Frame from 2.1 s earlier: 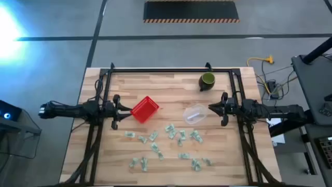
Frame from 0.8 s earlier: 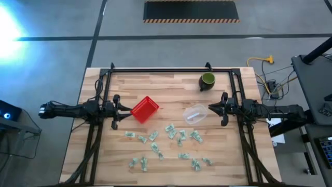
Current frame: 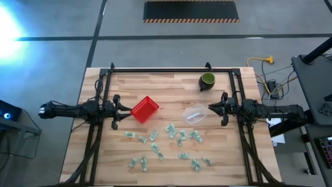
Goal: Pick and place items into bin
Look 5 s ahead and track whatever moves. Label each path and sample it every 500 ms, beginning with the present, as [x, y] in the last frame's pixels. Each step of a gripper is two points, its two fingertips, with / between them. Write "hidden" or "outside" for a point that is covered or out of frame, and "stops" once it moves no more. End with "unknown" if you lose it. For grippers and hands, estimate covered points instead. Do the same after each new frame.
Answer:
robot's left gripper: [133, 111]/[133, 114] [133, 111]/[133, 114] [132, 104]/[132, 107] [125, 97]/[124, 100] [123, 93]/[123, 95] [128, 97]/[127, 100] [142, 96]/[141, 99] [152, 116]/[152, 119] [142, 130]/[142, 133] [131, 131]/[131, 134] [128, 132]/[129, 135]
robot's right gripper: [208, 107]/[208, 106] [208, 106]/[209, 104] [210, 103]/[210, 102] [211, 102]/[211, 101] [213, 100]/[212, 99] [223, 94]/[223, 93] [217, 103]/[217, 102] [210, 105]/[210, 104] [202, 108]/[202, 106] [196, 110]/[195, 109] [194, 115]/[194, 113]

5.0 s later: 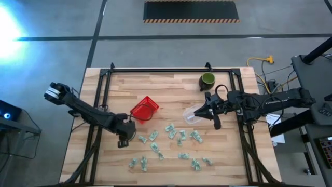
robot's left gripper: [129, 132]/[129, 136] [128, 131]/[128, 135] [132, 135]/[132, 138] [133, 136]/[133, 140] [129, 130]/[130, 134] [127, 132]/[128, 137] [126, 131]/[128, 140] [126, 132]/[127, 141] [127, 136]/[127, 140] [128, 137]/[128, 138] [133, 138]/[133, 138]

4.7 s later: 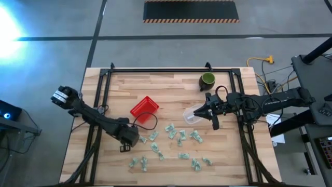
robot's left gripper: [129, 138]/[129, 138] [137, 130]/[137, 130] [140, 114]/[140, 114] [141, 111]/[142, 115] [145, 109]/[146, 114] stops
robot's right gripper: [194, 114]/[193, 113] [193, 114]/[193, 112] [193, 113]/[193, 112] [194, 115]/[193, 113] [204, 136]/[203, 134] [209, 149]/[208, 148] [209, 162]/[209, 161] [208, 164]/[208, 160] [205, 164]/[206, 157] [207, 163]/[207, 156] [206, 161]/[207, 157]

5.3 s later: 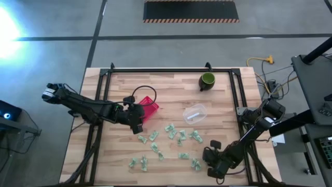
robot's left gripper: [144, 111]/[146, 116] [144, 111]/[146, 116] [144, 111]/[146, 116] [146, 111]/[148, 116] [146, 111]/[148, 116] [147, 112]/[148, 117] [137, 132]/[136, 137] [139, 136]/[138, 141] [141, 138]/[139, 142] [145, 138]/[143, 143] [142, 137]/[141, 142]
robot's right gripper: [205, 160]/[206, 159] [205, 159]/[205, 159] [202, 145]/[202, 145] [198, 122]/[198, 122] [197, 114]/[197, 114] [195, 115]/[196, 112] [196, 123]/[197, 119] [202, 142]/[202, 138] [214, 155]/[214, 152] [214, 158]/[214, 155] [214, 157]/[214, 155]

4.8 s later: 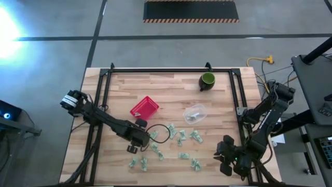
robot's left gripper: [143, 136]/[142, 141] [142, 137]/[141, 141] [144, 139]/[143, 139] [147, 121]/[147, 121] [142, 107]/[142, 108] [142, 106]/[142, 110] [145, 112]/[145, 116] [141, 117]/[142, 122] [141, 117]/[142, 121] stops
robot's right gripper: [214, 158]/[214, 155] [214, 157]/[214, 155] [214, 157]/[214, 155] [214, 157]/[214, 155] [213, 157]/[213, 155] [212, 155]/[212, 153] [203, 145]/[204, 143] [200, 143]/[202, 138] stops

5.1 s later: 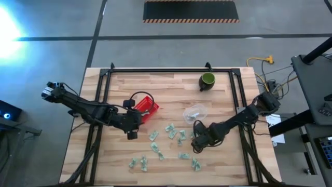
robot's left gripper: [144, 117]/[145, 121] [145, 117]/[145, 121] [146, 117]/[147, 121] [147, 115]/[148, 120] [150, 117]/[151, 121] [150, 117]/[151, 121] [150, 117]/[151, 121] [150, 118]/[151, 123] [152, 118]/[153, 122] [150, 136]/[149, 141] [150, 144]/[148, 148]
robot's right gripper: [201, 141]/[204, 138] [200, 143]/[200, 142] [197, 146]/[197, 146] [197, 130]/[197, 130] [198, 115]/[198, 115] [197, 113]/[197, 113] [196, 114]/[197, 113] [196, 113]/[197, 110] [204, 122]/[205, 119] [209, 138]/[210, 135] [208, 142]/[208, 139]

